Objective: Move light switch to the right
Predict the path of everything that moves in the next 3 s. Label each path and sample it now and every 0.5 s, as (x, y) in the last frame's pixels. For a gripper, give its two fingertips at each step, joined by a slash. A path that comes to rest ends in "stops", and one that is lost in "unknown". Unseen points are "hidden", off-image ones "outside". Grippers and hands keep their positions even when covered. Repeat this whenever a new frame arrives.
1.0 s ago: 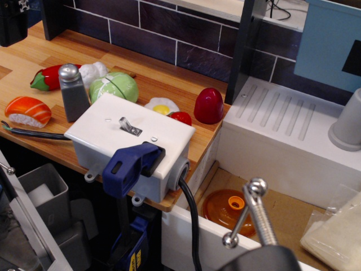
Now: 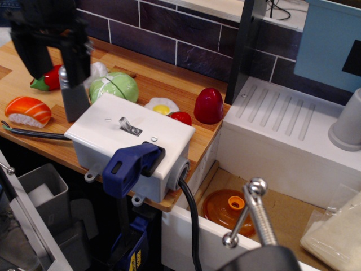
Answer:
gray light switch toggle: (125, 124) (125, 124) (125, 124) (126, 125) (132, 126) stops
black robot gripper: (38, 77)/(77, 85) (78, 110)/(118, 117) (102, 121)/(143, 130) (116, 128)/(157, 138) (123, 133)/(164, 145) (126, 135)/(168, 148) (126, 134)/(169, 151)

